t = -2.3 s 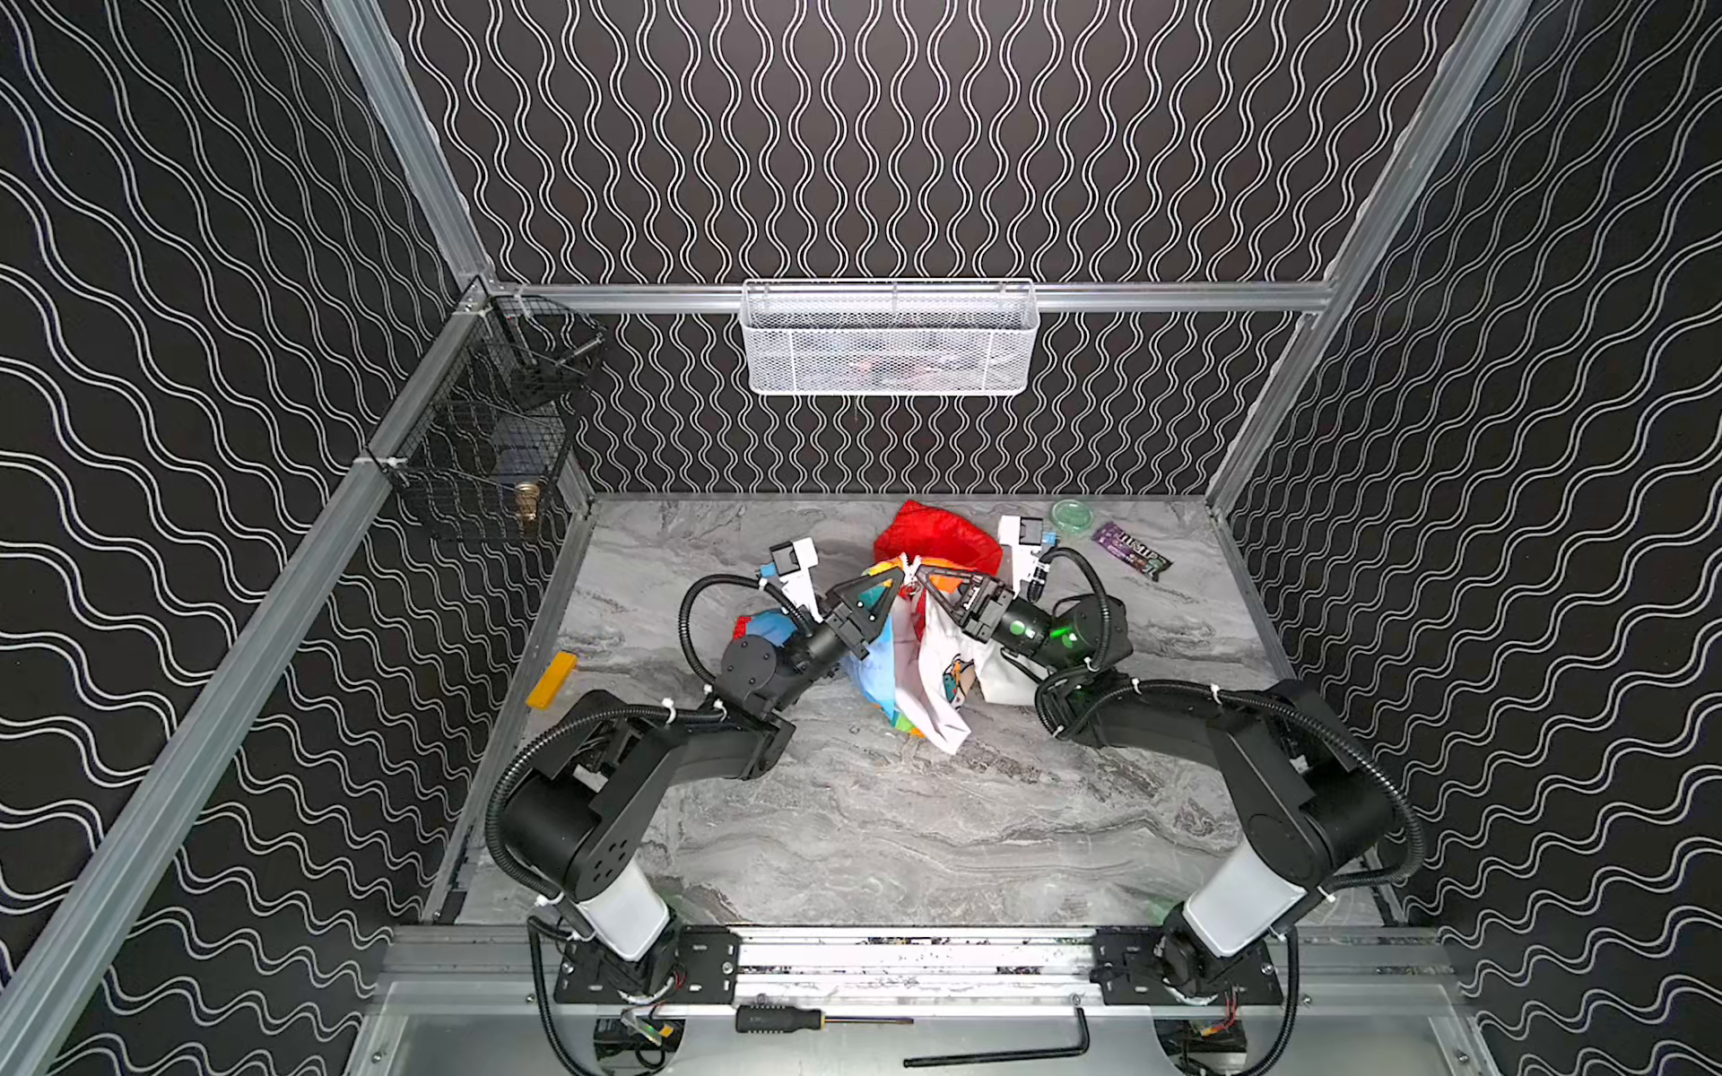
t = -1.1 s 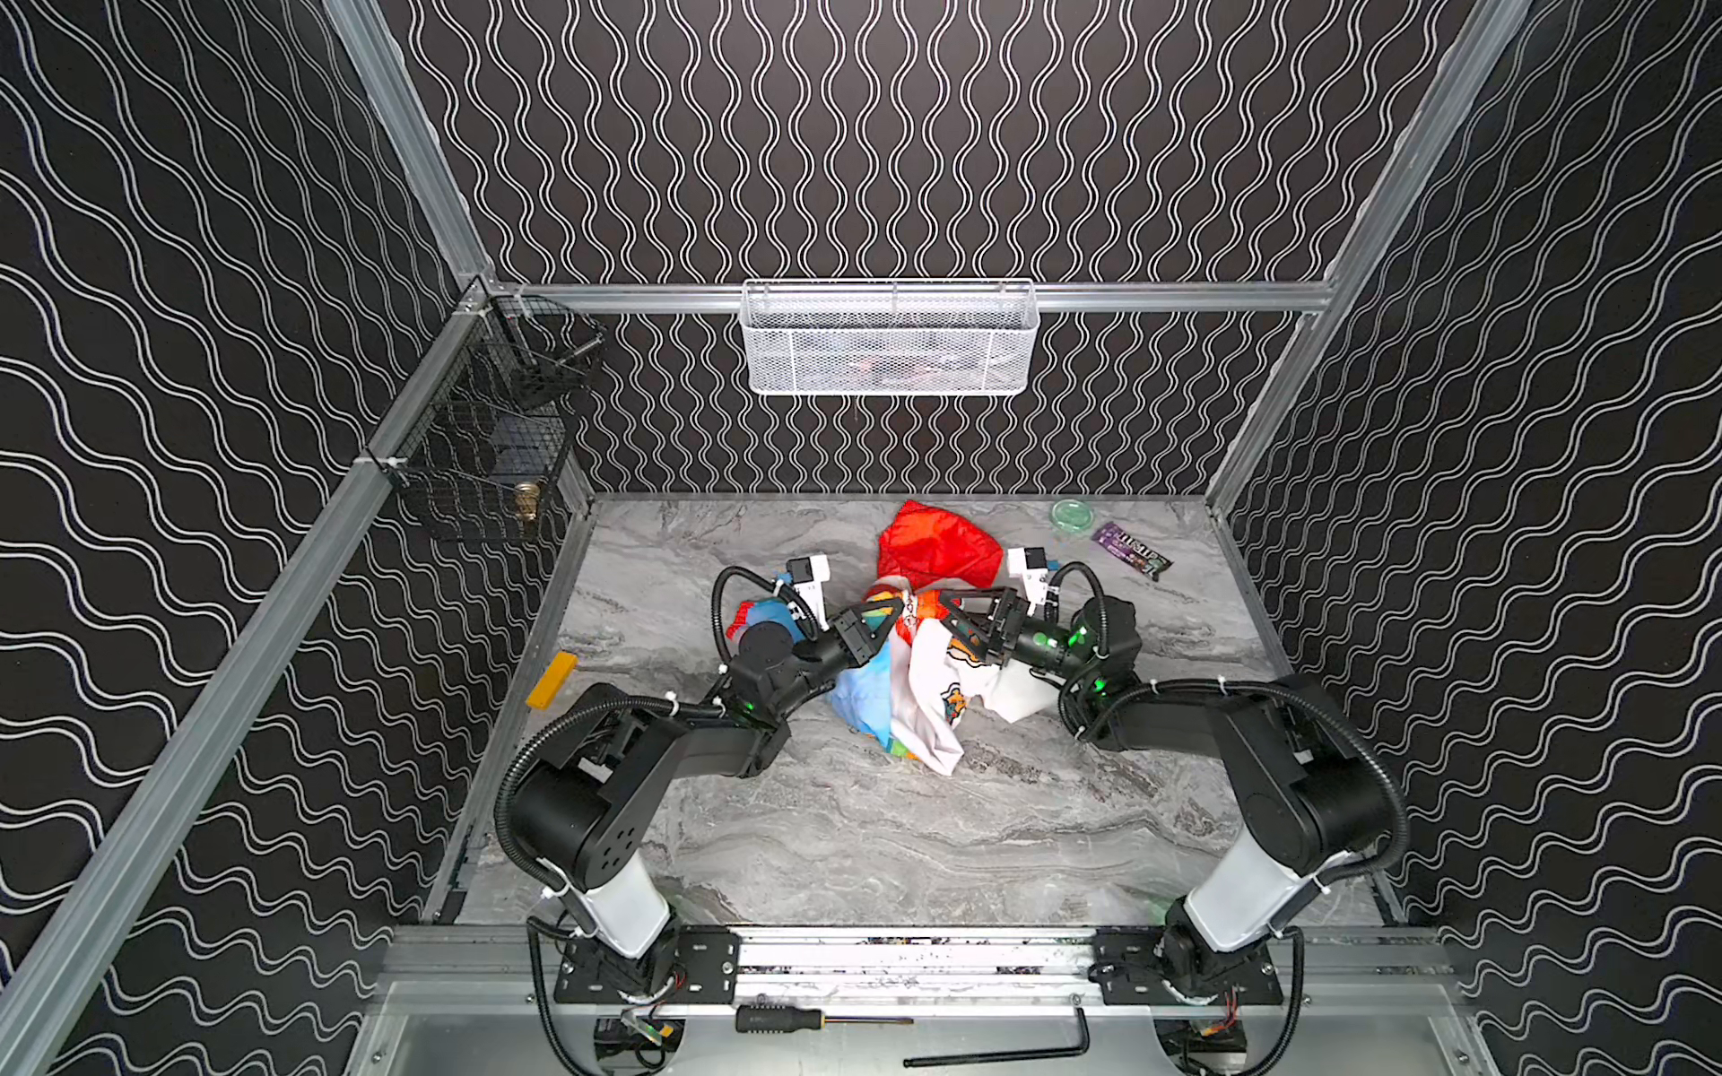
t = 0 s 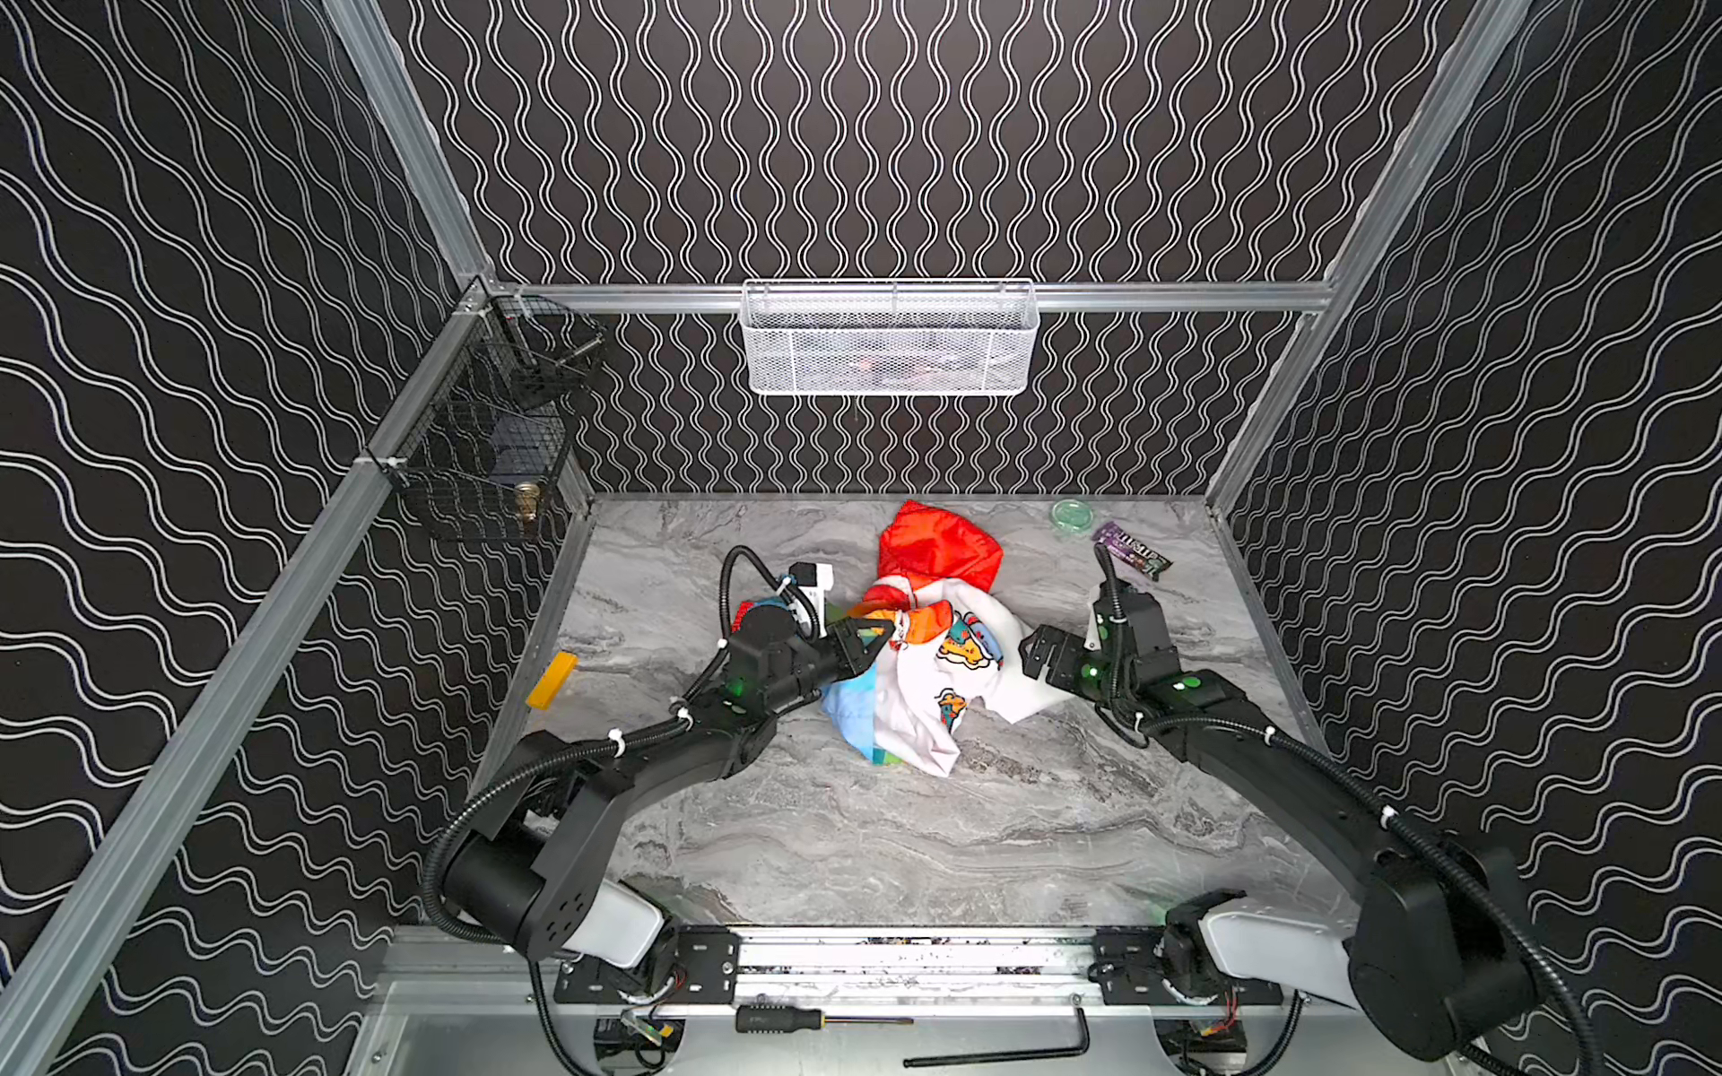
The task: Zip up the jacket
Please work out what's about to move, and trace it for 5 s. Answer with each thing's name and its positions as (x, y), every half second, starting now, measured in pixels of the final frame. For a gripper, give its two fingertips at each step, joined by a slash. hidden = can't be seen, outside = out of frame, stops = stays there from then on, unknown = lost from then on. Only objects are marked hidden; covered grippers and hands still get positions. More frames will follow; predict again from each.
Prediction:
colorful jacket with red hood: (915, 640) (915, 640) (917, 643) (917, 643) (905, 640) (882, 628) (864, 616) stops
robot's left gripper: (890, 625)/(891, 625) (888, 640)/(889, 640) (866, 660)/(867, 660) stops
robot's right gripper: (1022, 648)/(1081, 665) (1013, 677)/(1059, 689) (1047, 675)/(1070, 685) (1057, 666)/(1064, 670) (1020, 684)/(1025, 686) (929, 696)/(933, 697) (923, 665)/(947, 672) (893, 655)/(910, 655) (870, 683)/(891, 691) (859, 678)/(882, 692) (845, 669)/(870, 688)

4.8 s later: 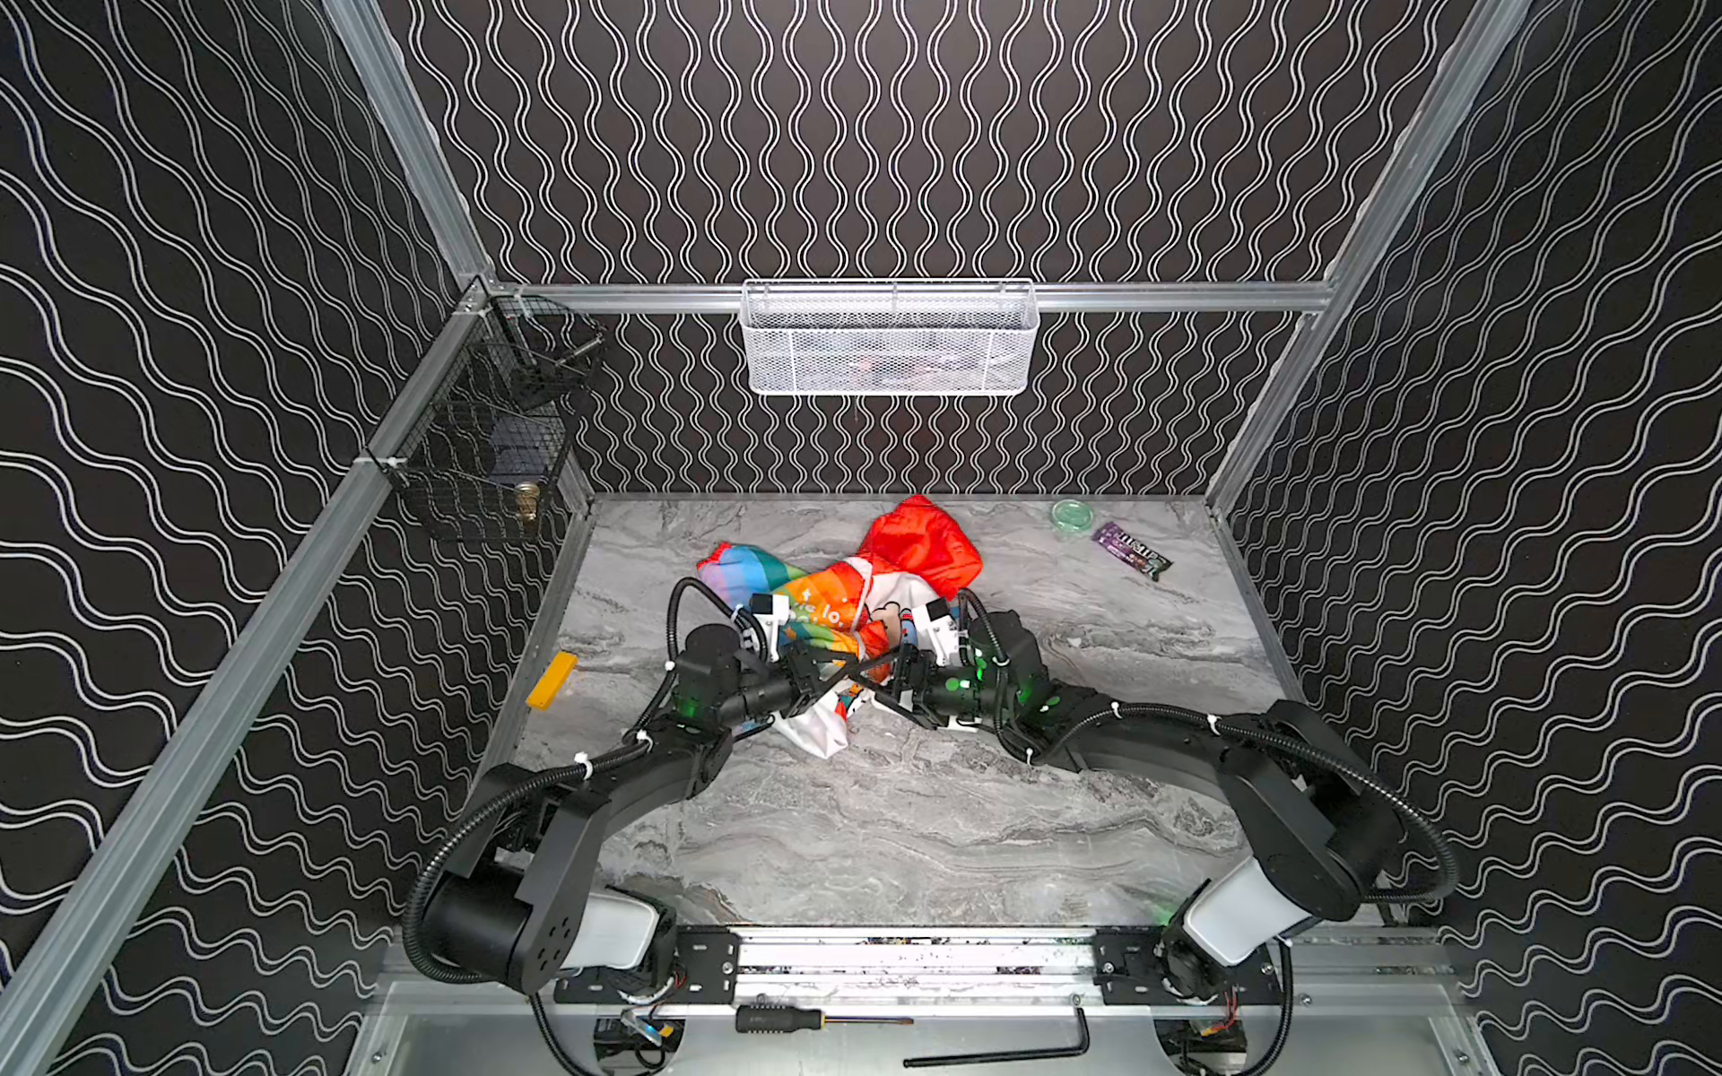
robot's right gripper: (851, 675)/(875, 692) (838, 662)/(860, 682) (845, 667)/(858, 684) (849, 679)/(855, 688) (852, 684)/(853, 685) (855, 668)/(855, 668) (858, 660)/(858, 661) (856, 655)/(857, 655) (925, 612)/(943, 634) (927, 691)/(945, 701) (846, 712)/(865, 720)

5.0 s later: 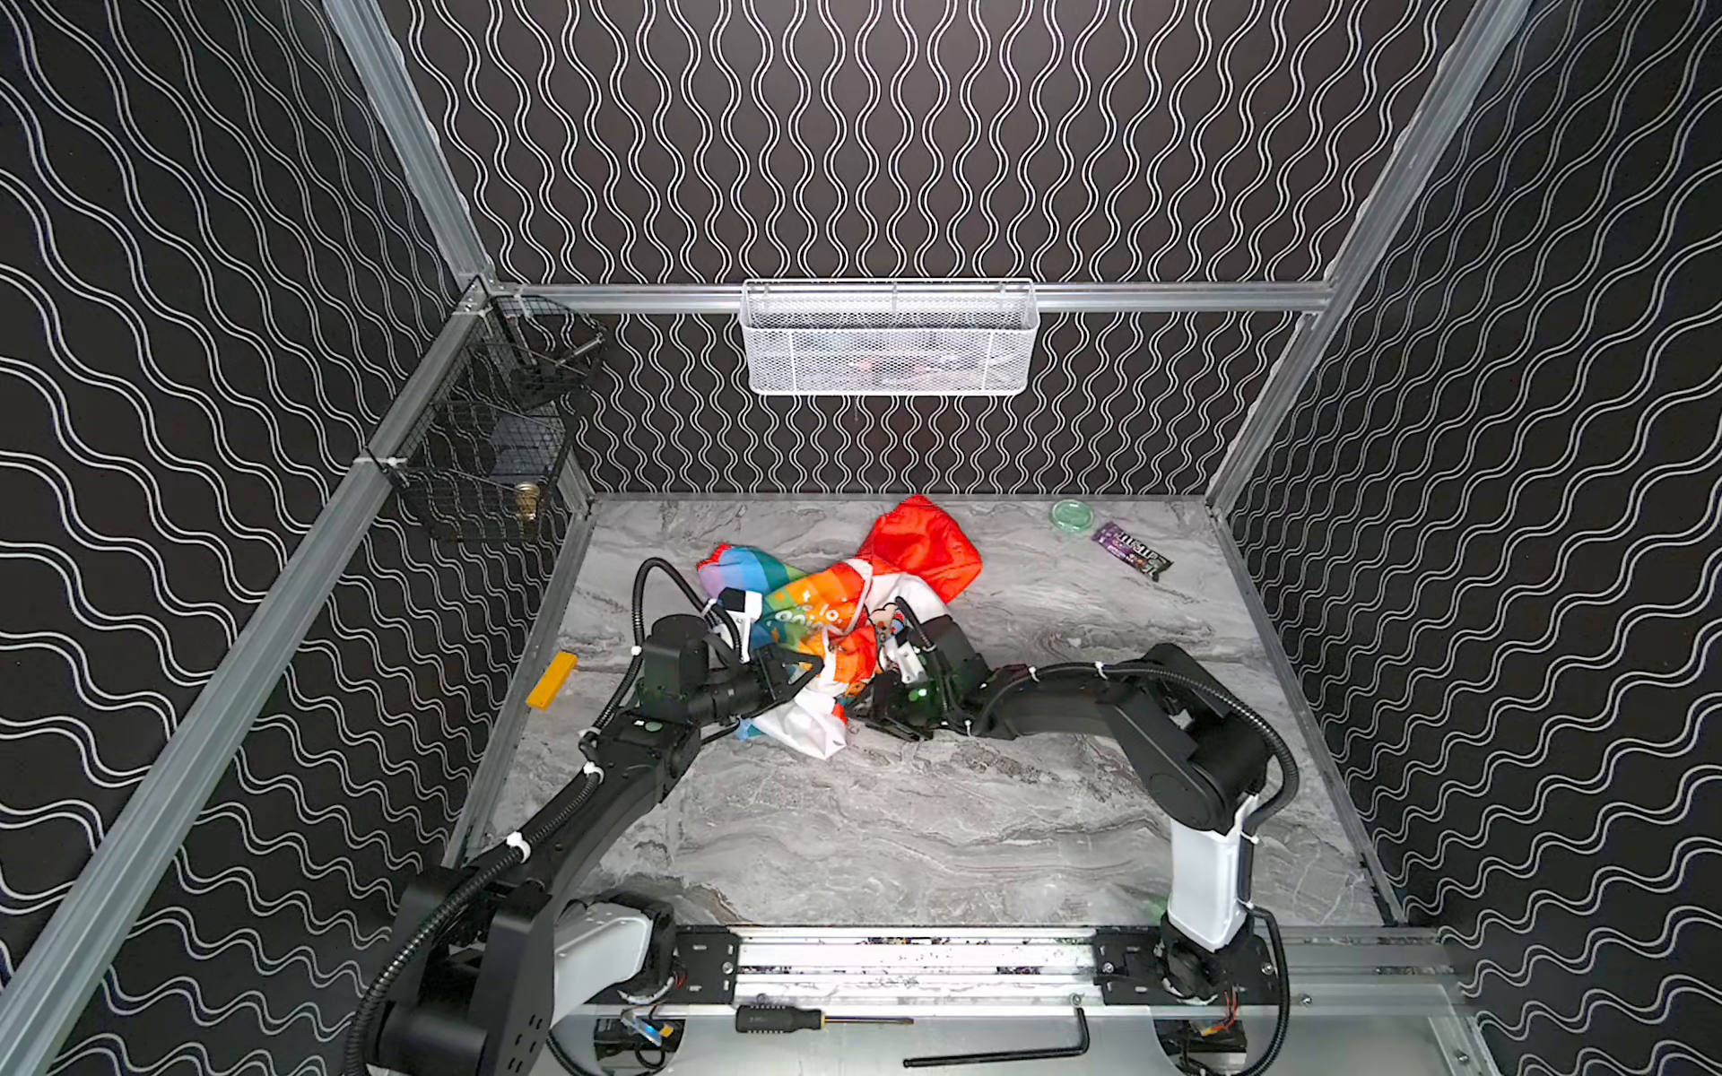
colorful jacket with red hood: (858, 621) (858, 624) (858, 624) (858, 624) (885, 643) (923, 672) (985, 670) stops
robot's left gripper: (820, 662)/(821, 662) (798, 664)/(799, 663) (798, 672)/(798, 672) (794, 681)/(795, 680) (788, 665)/(788, 665) (802, 621)/(802, 621) (866, 579)/(867, 579) (875, 603)/(876, 603) (871, 606)/(871, 606) (873, 608)/(873, 607) (861, 637)/(870, 624)
robot's right gripper: (846, 712)/(865, 720) (931, 605)/(968, 623) (957, 554)/(990, 578) (965, 553)/(968, 556) (1024, 591)/(1024, 592) (1086, 652)/(1086, 652) (1156, 682)/(1157, 683) (1129, 621)/(1159, 647) (946, 641)/(982, 633) (923, 640)/(939, 634) (909, 639)/(909, 639)

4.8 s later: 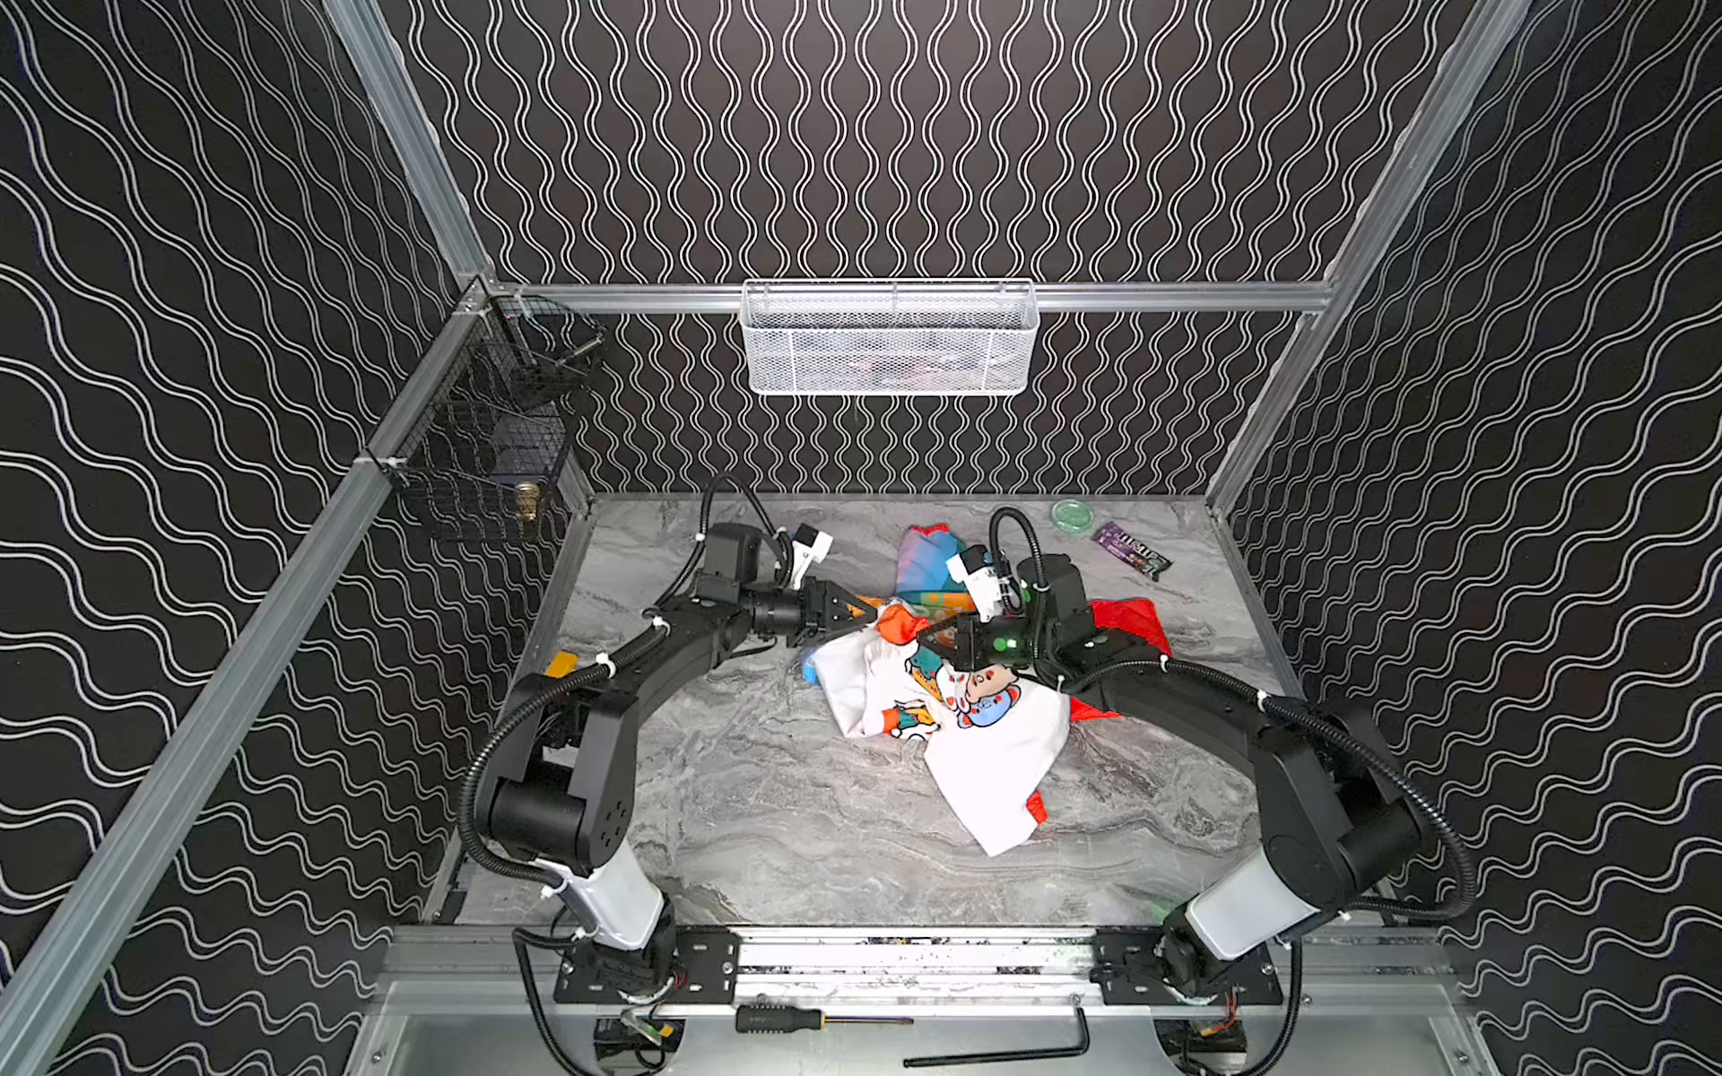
robot's left gripper: (868, 619)/(875, 613) (859, 622)/(862, 612) (853, 611)/(853, 610) (842, 632)/(842, 631) (837, 663)/(838, 663) (837, 671)/(837, 670) stops
robot's right gripper: (918, 637)/(919, 637) (901, 644)/(902, 644) (902, 644)/(902, 644) (996, 598)/(1020, 607) (1013, 620)/(1031, 634) (1012, 613)/(1012, 613) (1022, 603)/(1022, 603) (1030, 595)/(1055, 613) (1025, 627)/(1046, 639) (1044, 622)/(1044, 622) (1057, 623)/(1057, 623)

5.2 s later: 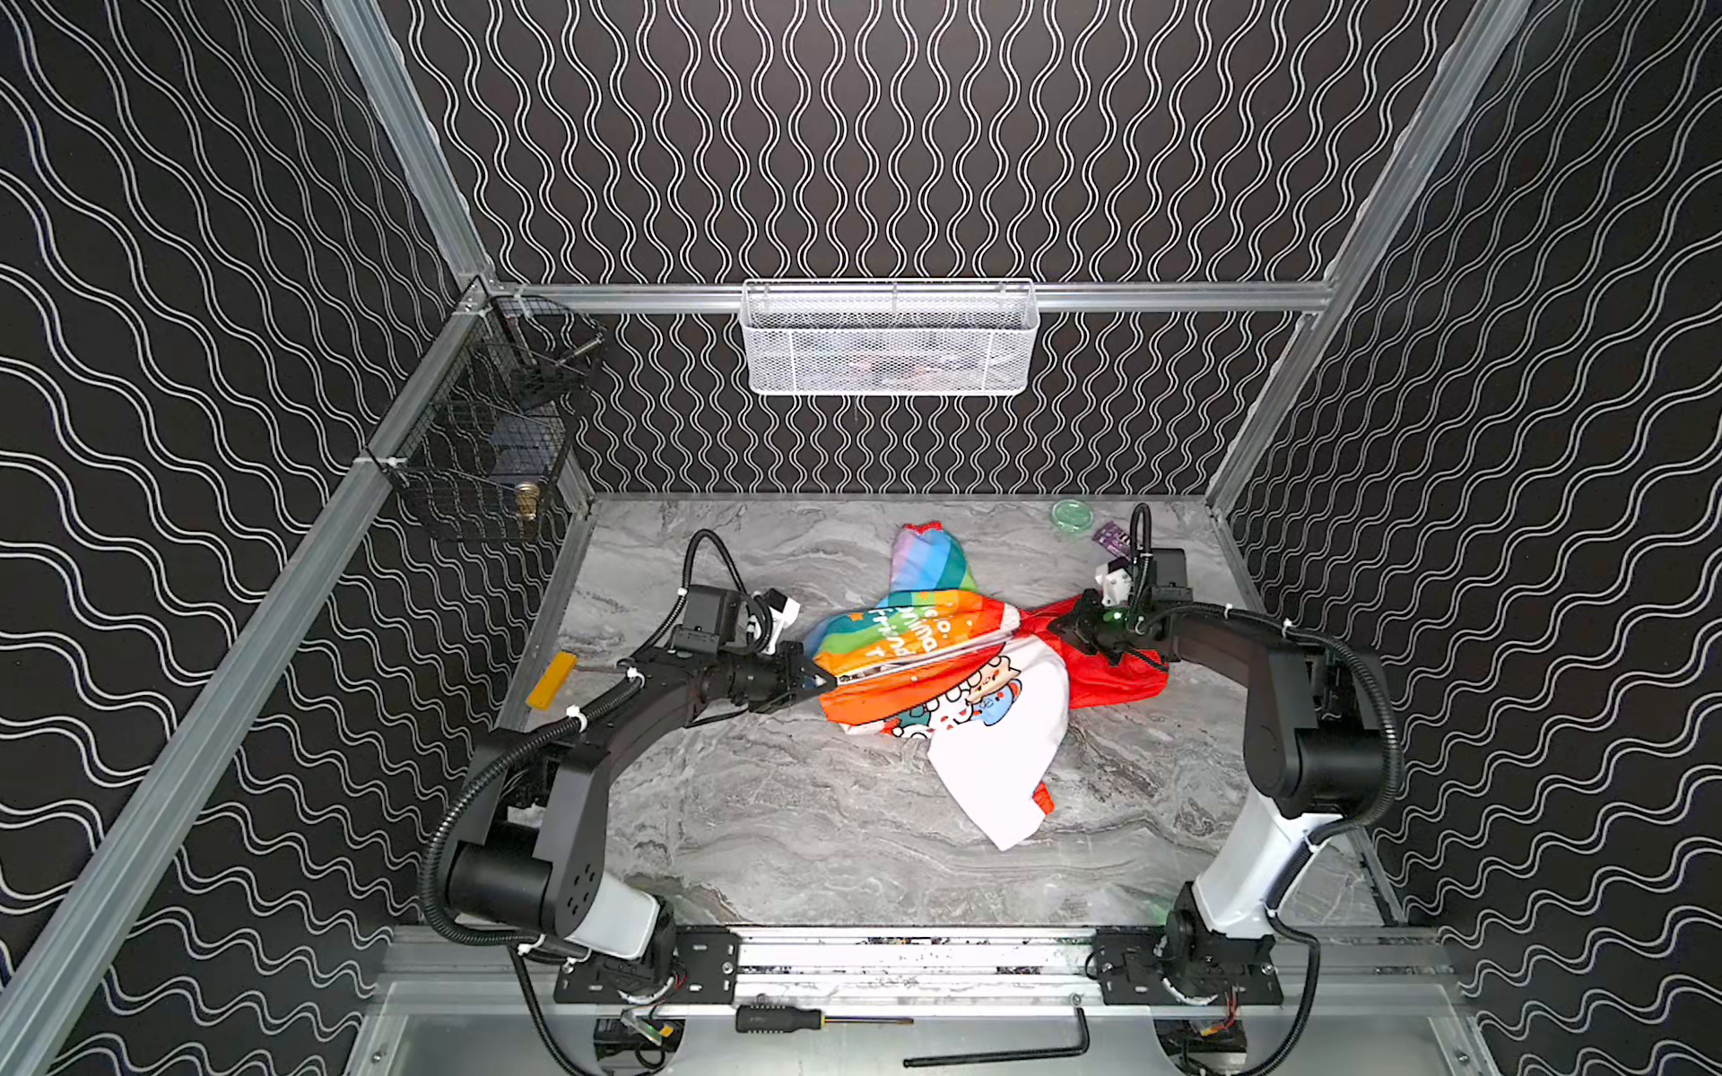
robot's left gripper: (833, 682)/(834, 682) (835, 684)/(836, 683) (836, 682)/(836, 681) (836, 685)/(836, 685) (835, 694)/(840, 689) (845, 690)/(847, 689) (854, 669)/(854, 669) (864, 656)/(864, 655) stops
robot's right gripper: (1052, 627)/(1052, 627) (1066, 611)/(1084, 627) (1004, 578)/(1029, 593) (891, 636)/(903, 641) (876, 652)/(885, 656) (874, 646)/(883, 651) (874, 636)/(893, 647) (862, 633)/(883, 652) (851, 625)/(871, 649) (850, 631)/(865, 658) (875, 626)/(880, 646)

